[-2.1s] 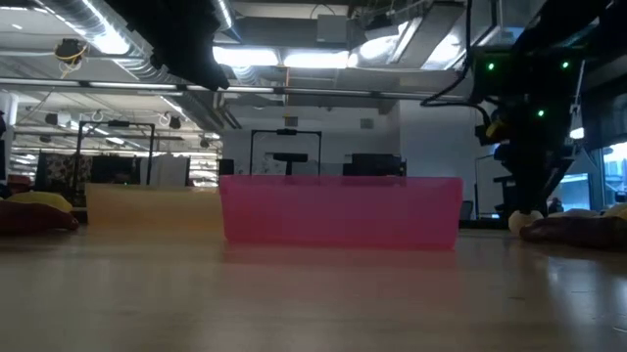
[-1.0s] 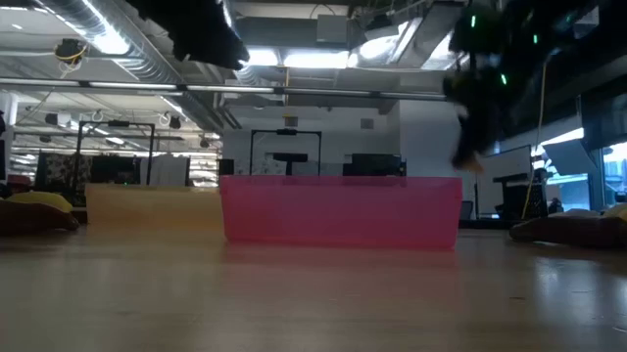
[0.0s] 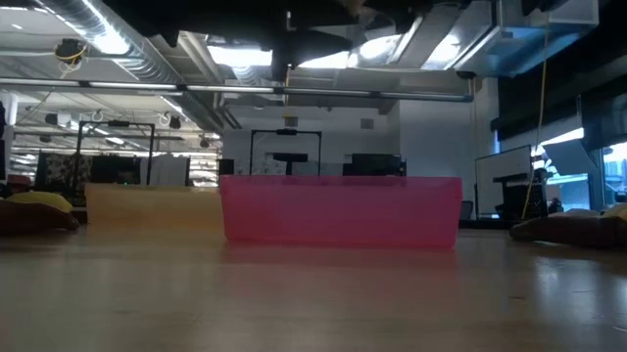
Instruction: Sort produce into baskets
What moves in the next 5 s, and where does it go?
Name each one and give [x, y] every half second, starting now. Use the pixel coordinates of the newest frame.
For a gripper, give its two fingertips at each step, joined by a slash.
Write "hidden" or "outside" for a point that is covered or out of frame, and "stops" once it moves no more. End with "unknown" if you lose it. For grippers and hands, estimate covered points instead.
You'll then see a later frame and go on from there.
white garlic bulb: hidden hidden hidden hidden hidden [272, 66] [243, 113] [228, 155] hidden hidden hidden
robot's left gripper: [352, 41]/[358, 17] [355, 39]/[356, 12] [358, 16]/outside [359, 5]/outside [352, 9]/[352, 6] [280, 74]/[281, 73] [232, 134]/[234, 134] [224, 169]/[226, 169] [213, 198]/[215, 198] [210, 209]/[212, 209] [209, 209]/[213, 209]
robot's right gripper: outside outside outside outside outside [395, 29]/[383, 56] [384, 66]/[373, 88] stops

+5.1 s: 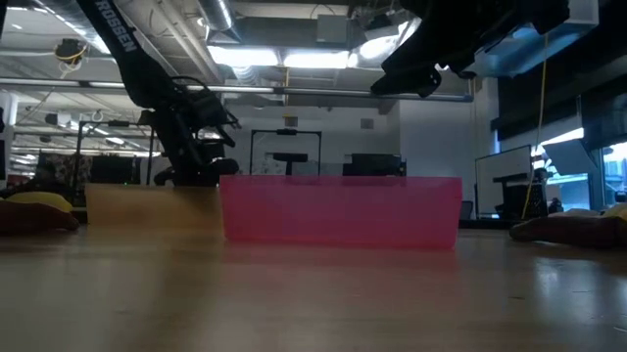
purple sweet potato: [574, 232] [574, 232] [574, 232] [574, 232] [572, 232] [553, 221] [496, 166] [435, 122] [377, 133] [373, 175] hidden
robot's left gripper: [208, 209]/[215, 209] [208, 176]/[217, 175] [232, 118]/[238, 114] [239, 118]/[243, 110] [242, 113]/[246, 105] [242, 113]/[246, 105] [242, 113]/[246, 105] [242, 113]/[246, 104] [249, 103]/[253, 94] stops
robot's right gripper: [385, 70]/[374, 92] [385, 70]/[374, 92] [446, 97]/[438, 112] [543, 189]/[550, 189] [563, 224]/[573, 220] [568, 241]/[575, 239] [529, 192]/[531, 191] [433, 121]/[436, 126] [373, 142]/[374, 145] [378, 196]/[379, 194] [380, 206]/[380, 204]

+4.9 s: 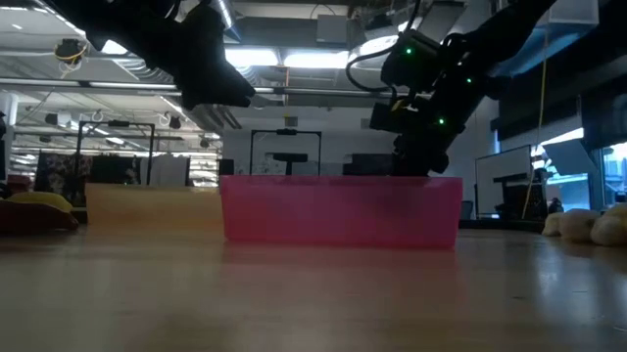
robot's right gripper: [380, 206]/[380, 204] [380, 206]/[380, 204] [380, 207]/[380, 203] [424, 150]/[423, 153] [514, 140]/[515, 145] [596, 177]/[602, 181] outside outside outside outside [620, 241]/[624, 235]

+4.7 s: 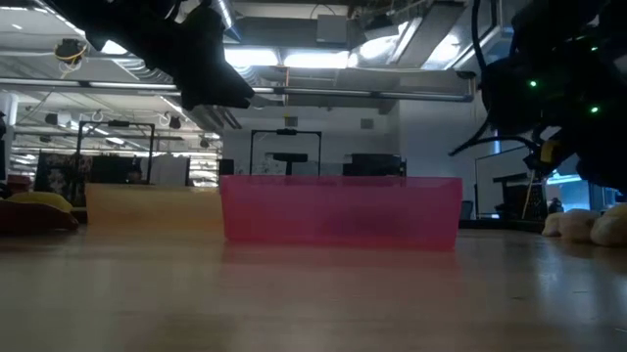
orange-yellow lemon: hidden hidden hidden hidden hidden hidden hidden [591, 190] [467, 217] [480, 220] [481, 221]
robot's right gripper: outside [597, 231]/[600, 227] outside/[619, 180] outside outside outside outside [601, 172]/[588, 170] [451, 116]/[449, 115] [464, 158]/[463, 157] [476, 203]/[479, 197]

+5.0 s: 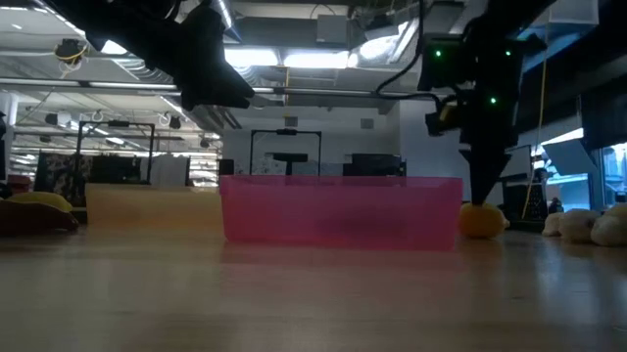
orange-yellow lemon: [481, 221] [481, 220] [463, 200] [407, 140] [382, 153] hidden hidden hidden hidden hidden hidden
robot's right gripper: [476, 203]/[479, 197] [478, 226]/[474, 217] [469, 205]/[467, 201] [396, 126]/[398, 123] [379, 152]/[384, 151] [385, 191]/[394, 190] [388, 198]/[398, 197] [395, 183]/[407, 183] [451, 126]/[457, 131] [496, 129]/[500, 131] [554, 184]/[557, 178]

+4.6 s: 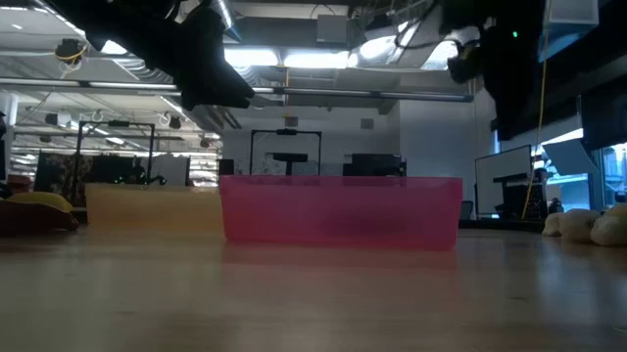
tan lumpy potato: [580, 226] [580, 226] [580, 226] [571, 219] [525, 185] [474, 147] [400, 93] [346, 80] [339, 73] [332, 65] [327, 61]
robot's left gripper: [248, 104]/[252, 95] [248, 104]/[252, 95] [248, 104]/[252, 95] [248, 104]/[252, 95] [248, 104]/[252, 95] [256, 87]/[259, 76] [281, 67]/[284, 52] [307, 67]/[310, 49] [314, 70]/[317, 53] [315, 66]/[317, 45] [316, 54]/[317, 42]
robot's right gripper: [505, 139]/[508, 140] [562, 192]/[564, 185] [576, 216]/[579, 207] [583, 230]/[586, 220] [557, 218]/[558, 214] [474, 144]/[474, 142] [404, 95]/[403, 94] [351, 85]/[350, 84] [338, 74]/[337, 73] [333, 66]/[332, 63] [333, 64]/[332, 61]

